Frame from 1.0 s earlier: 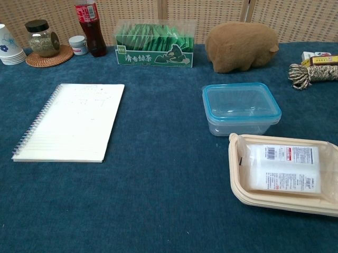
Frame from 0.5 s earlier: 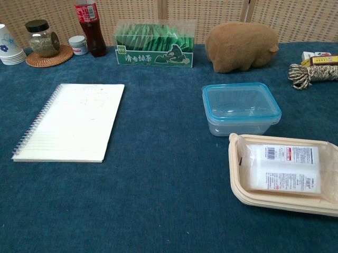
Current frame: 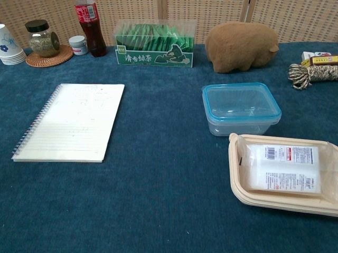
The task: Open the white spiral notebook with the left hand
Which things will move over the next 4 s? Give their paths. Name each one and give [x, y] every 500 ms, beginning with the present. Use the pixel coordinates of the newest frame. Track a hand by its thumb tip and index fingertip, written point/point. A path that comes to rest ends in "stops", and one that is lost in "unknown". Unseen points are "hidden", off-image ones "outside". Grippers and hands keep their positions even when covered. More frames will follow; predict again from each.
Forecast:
white spiral notebook: [73, 123] [73, 123] [73, 123] [73, 123] [72, 118] [65, 109] [51, 100] [50, 108] [50, 112]
left robot hand: outside [63, 163]/[91, 112] [83, 168]/[109, 120] [92, 164]/[114, 119] [90, 152]/[108, 106] [80, 131]/[92, 84] outside outside outside

